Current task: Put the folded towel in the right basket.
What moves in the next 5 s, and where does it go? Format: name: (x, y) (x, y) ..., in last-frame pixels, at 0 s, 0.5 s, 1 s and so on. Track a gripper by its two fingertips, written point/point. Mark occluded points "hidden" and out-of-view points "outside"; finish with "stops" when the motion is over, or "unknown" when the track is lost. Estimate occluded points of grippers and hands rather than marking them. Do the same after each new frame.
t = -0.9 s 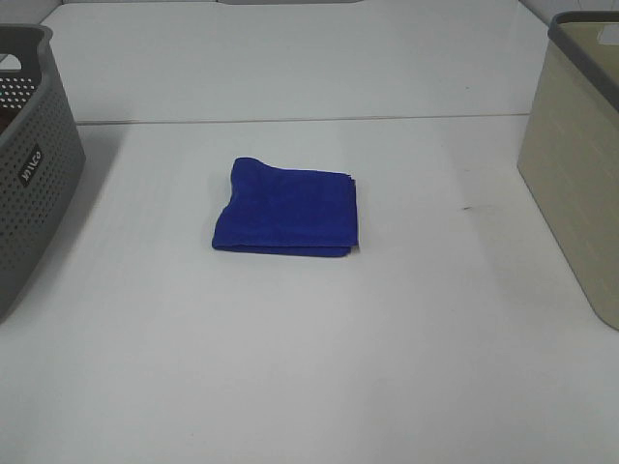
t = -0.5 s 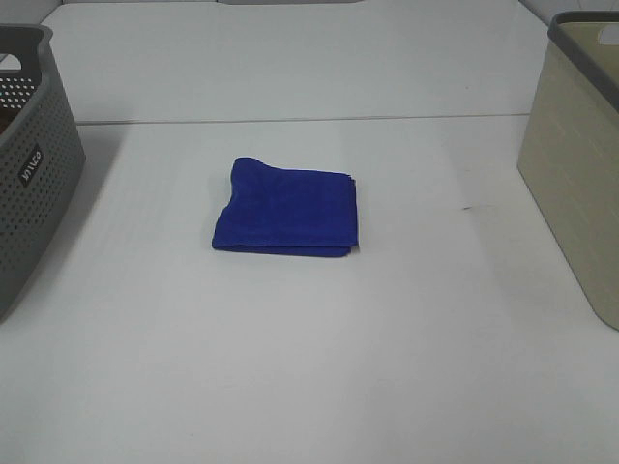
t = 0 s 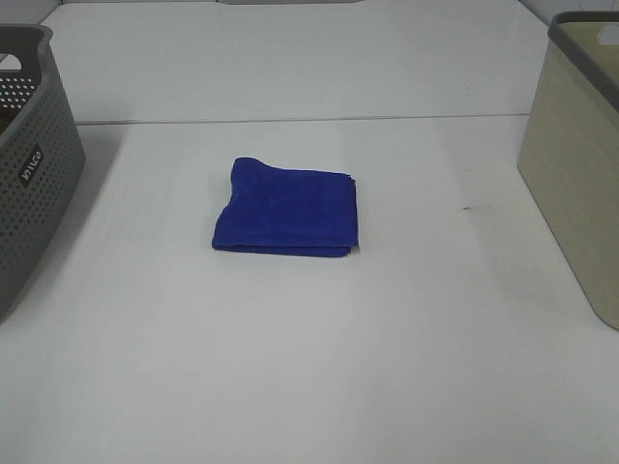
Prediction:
black robot gripper: outside outside outside outside outside outside outside outside (338, 133)/(410, 169) (325, 178)/(388, 209) (315, 185)/(369, 216)

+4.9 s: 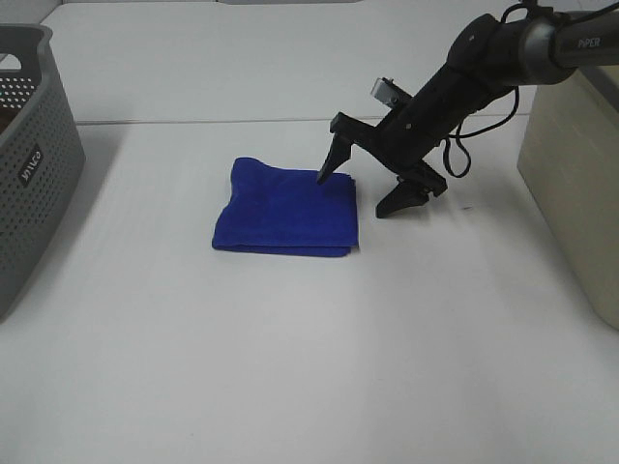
folded blue towel: (288, 209) (253, 208) (252, 180) (375, 24) hidden hidden hidden hidden hidden hidden hidden
black robot gripper: (319, 183)/(378, 216) (285, 203)/(311, 217) (264, 209)/(270, 213) outside outside outside outside outside outside outside outside

